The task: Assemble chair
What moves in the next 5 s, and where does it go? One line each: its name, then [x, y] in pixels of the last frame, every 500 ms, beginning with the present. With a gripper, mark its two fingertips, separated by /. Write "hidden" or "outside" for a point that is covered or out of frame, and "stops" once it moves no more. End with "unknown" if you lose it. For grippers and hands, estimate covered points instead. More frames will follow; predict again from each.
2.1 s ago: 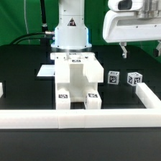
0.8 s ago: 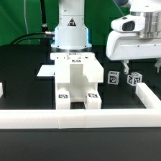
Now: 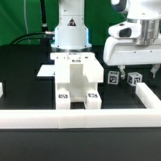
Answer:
white tagged cube nut: [135, 79] [134, 79] [137, 72] [138, 59] [128, 51] [119, 48] [111, 47] [104, 47] [96, 47] [93, 48] [92, 50]
gripper: [128, 79]/[149, 78] [127, 81]/[145, 80] [132, 79]/[142, 78] [135, 56]/[145, 56] [129, 52]/[140, 51] [106, 47]/[118, 46] [104, 49]/[115, 48] [89, 48]/[101, 47] [88, 49]/[99, 48] [87, 51]/[99, 50] [86, 53]/[98, 52]

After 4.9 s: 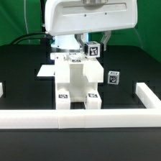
white tagged cube nut: [92, 49] [92, 51] [92, 51] [92, 51] [93, 51] stops
white toy chair: [77, 80] [75, 80] [75, 80] [77, 80] [78, 80] [79, 80] [80, 80] [81, 80] [81, 80] [81, 80] [79, 80]
gripper: [87, 52]/[98, 51] [86, 54]/[98, 52] [86, 54]/[98, 52] [86, 53]/[98, 53] [86, 53]/[98, 53] [86, 53]/[98, 54] [85, 52]/[101, 54] [79, 52]/[107, 54] [79, 54]/[109, 53] [82, 55]/[109, 52] [84, 55]/[103, 52]

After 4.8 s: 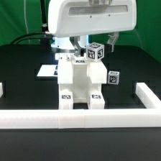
white tagged cube nut: [95, 52] [92, 52] [94, 52] [96, 52] [98, 53] [102, 53] [103, 53] [104, 53] stops
white toy chair: [81, 80] [75, 80] [77, 81] [80, 81] [83, 81] [87, 81] [88, 82] [89, 82] stops
gripper: [82, 55]/[106, 52] [88, 55]/[99, 53] [87, 55]/[100, 54] [88, 55]/[101, 55] [90, 55]/[101, 56] [93, 55]/[102, 56] [96, 55]/[102, 57] [96, 54]/[111, 58] [94, 56]/[118, 58] [95, 51]/[124, 50] [94, 52]/[123, 50]

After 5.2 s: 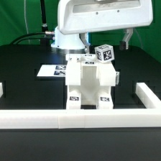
white tagged cube nut: [104, 54] [105, 54] [105, 54] [110, 54] [111, 54] [113, 54] [116, 54] [118, 54] [120, 55] stops
white toy chair: [90, 82] [89, 82] [89, 82] [97, 82] [97, 82] [99, 82] [102, 82] [104, 82] stops
gripper: [92, 53]/[121, 49] [97, 53]/[110, 51] [97, 53]/[109, 52] [103, 52]/[116, 52] [105, 52]/[116, 53] [107, 52]/[116, 53] [113, 51]/[117, 53] [117, 51]/[117, 54] [116, 49]/[121, 55] [109, 51]/[128, 54] [105, 53]/[133, 53]

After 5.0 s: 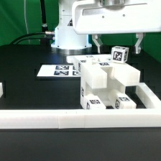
white tagged cube nut: [120, 55] [120, 55] [120, 55] [120, 55] [120, 55] [121, 54] [122, 55] [123, 55] [124, 55] [127, 54] [127, 54]
white toy chair: [104, 83] [104, 83] [104, 83] [104, 83] [104, 83] [105, 82] [107, 82] [108, 82] [109, 82] [112, 82] [112, 82]
gripper: [105, 53]/[133, 53] [105, 54]/[134, 53] [107, 57]/[131, 53] [110, 60]/[128, 53] [114, 58]/[123, 55] [115, 57]/[126, 55] [115, 56]/[128, 56] [116, 56]/[128, 57] [118, 55]/[129, 57] [122, 55]/[130, 57] [117, 53]/[140, 58]

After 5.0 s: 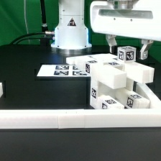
white tagged cube nut: [127, 54] [127, 54] [127, 54] [126, 54] [133, 54] [138, 53] [139, 53] [140, 53] [141, 54] [139, 54] [139, 54]
white toy chair: [112, 82] [112, 82] [112, 82] [111, 82] [118, 80] [123, 80] [124, 80] [124, 79] [125, 79] [124, 80] [124, 80]
gripper: [117, 53]/[140, 58] [113, 55]/[142, 57] [112, 58]/[140, 56] [120, 57]/[132, 57] [128, 56]/[140, 56] [133, 56]/[144, 57] [134, 55]/[143, 58] [137, 55]/[143, 58] [138, 55]/[140, 58] [137, 55]/[140, 59] [133, 54]/[145, 61]

